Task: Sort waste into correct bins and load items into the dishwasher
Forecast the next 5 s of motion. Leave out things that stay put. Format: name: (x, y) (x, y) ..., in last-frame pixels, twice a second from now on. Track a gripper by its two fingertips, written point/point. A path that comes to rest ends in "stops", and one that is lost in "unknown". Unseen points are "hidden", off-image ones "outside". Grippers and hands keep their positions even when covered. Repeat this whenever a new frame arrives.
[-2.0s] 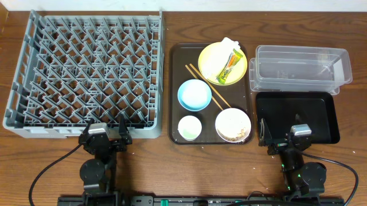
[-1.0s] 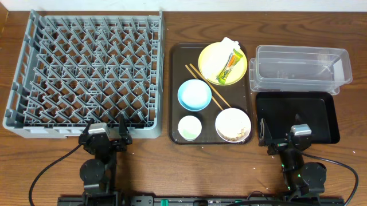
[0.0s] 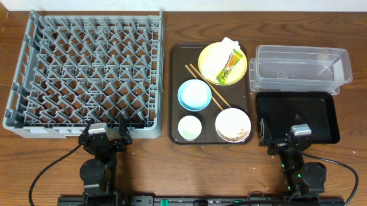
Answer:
green and orange snack wrapper: (229, 66) (229, 66) (229, 66) (229, 66) (229, 66) (229, 66) (229, 66) (229, 66) (229, 66) (227, 65) (222, 64)
robot's right gripper: (264, 119)/(295, 115) (264, 119)/(295, 115) (262, 117)/(294, 113) (267, 113)/(301, 107) (268, 80)/(304, 70) (241, 34)/(272, 23) (209, 41)/(233, 36) (202, 52)/(228, 57) (212, 58)/(235, 68) (220, 65)/(228, 68) (219, 66)/(219, 66)

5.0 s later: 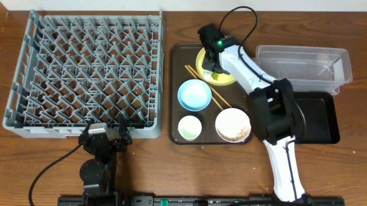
white paper napkin: (218, 58) (255, 33) (286, 56) (294, 66) stops
green and orange snack wrapper: (222, 64) (265, 35) (292, 62) (291, 79) (285, 82) (285, 82) (285, 82) (285, 82) hidden (285, 82) (285, 82)
pale pink bowl: (233, 125) (233, 125) (233, 125) (233, 125) (233, 125) (233, 125) (233, 125) (236, 126) (248, 114) (274, 102) (289, 103)
rice and food scraps: (233, 127) (233, 127) (233, 127) (233, 127) (233, 127) (233, 127) (233, 127) (236, 128) (248, 116) (275, 105) (289, 111)
robot's right gripper: (219, 65)/(219, 65) (283, 31)/(283, 31) (302, 58)/(305, 66) (280, 34)/(302, 53) (209, 51)/(238, 51) (211, 99)/(231, 100) (212, 119)/(220, 120) (220, 126)/(220, 126) (225, 117)/(225, 117) (269, 92)/(269, 92) (283, 100)/(283, 100)

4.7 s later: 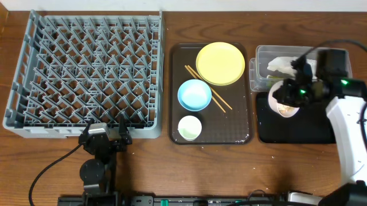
pale pink bowl: (284, 99) (291, 105) (299, 104) (306, 101) (308, 101) (303, 100) (275, 95) (241, 108) (232, 120) stops
rice and food scraps: (286, 103) (290, 114) (294, 122) (298, 126) stops
robot's right gripper: (275, 95)/(275, 95) (287, 103)/(287, 103) (306, 100)/(306, 100) (315, 98)/(315, 98) (317, 97)/(317, 97) (315, 97)/(315, 97) (276, 87)/(276, 87) (219, 112)/(219, 112) (222, 126)/(222, 126) (214, 120)/(226, 119) (204, 77)/(218, 77)

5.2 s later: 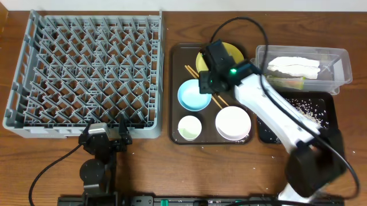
whitish green cup: (190, 128) (190, 128) (190, 128) (190, 128) (192, 124) (204, 106) (216, 88) (213, 79) (205, 74) (202, 72) (202, 68)
robot's left gripper: (94, 119)/(121, 116) (94, 119)/(121, 116) (94, 119)/(121, 116) (94, 119)/(121, 116) (94, 119)/(121, 116) (94, 119)/(121, 116) (94, 119)/(121, 116) (97, 120)/(122, 115) (108, 122)/(114, 111) (121, 114)/(127, 107) (142, 81)/(150, 74)
robot's right gripper: (203, 84)/(216, 84) (205, 93)/(215, 93) (199, 113)/(208, 112) (196, 116)/(207, 113) (199, 124)/(207, 122) (205, 126)/(205, 126) (225, 89)/(225, 89) (222, 79)/(222, 79) (214, 74)/(214, 74) (209, 71)/(209, 71) (210, 65)/(210, 65)

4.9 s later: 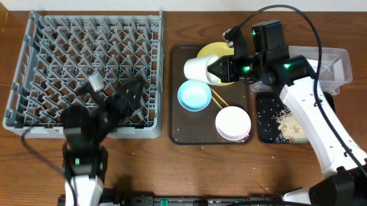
whitish green cup: (202, 69) (202, 63) (194, 66) (186, 69) (173, 82) (167, 91) stops
robot's left gripper: (135, 85)/(145, 77) (157, 93)/(157, 74) (164, 100)/(164, 86) (166, 101)/(166, 92) stops
robot's right gripper: (209, 67)/(209, 67) (208, 63)/(208, 63) (196, 66)/(196, 66) (192, 66)/(192, 66) (171, 85)/(171, 85) (169, 92)/(169, 92) stops

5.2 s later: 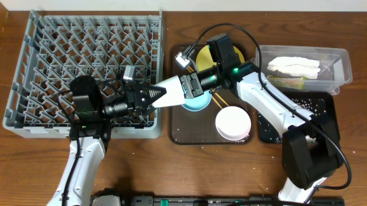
whitish green cup: (168, 92) (168, 90) (165, 85) (160, 79) (148, 82) (137, 104) (139, 113) (141, 116) stops
robot's left gripper: (165, 97)/(165, 92) (165, 96)/(165, 91) (162, 89)/(163, 84) (157, 86)/(160, 79) (133, 90)/(145, 80) (123, 108)/(142, 102) (126, 113)/(144, 108) (124, 113)/(147, 108) (139, 86)/(164, 83) (171, 88)/(195, 91) (178, 85)/(197, 95)
robot's right gripper: (166, 95)/(168, 94) (178, 83)/(181, 83) (197, 75)/(205, 78) (203, 74)/(223, 71) (211, 73)/(236, 68) (212, 74)/(237, 69) (213, 76)/(238, 70) (213, 76)/(238, 71) (215, 75)/(241, 70) (246, 66)/(275, 64) (247, 71)/(277, 69)

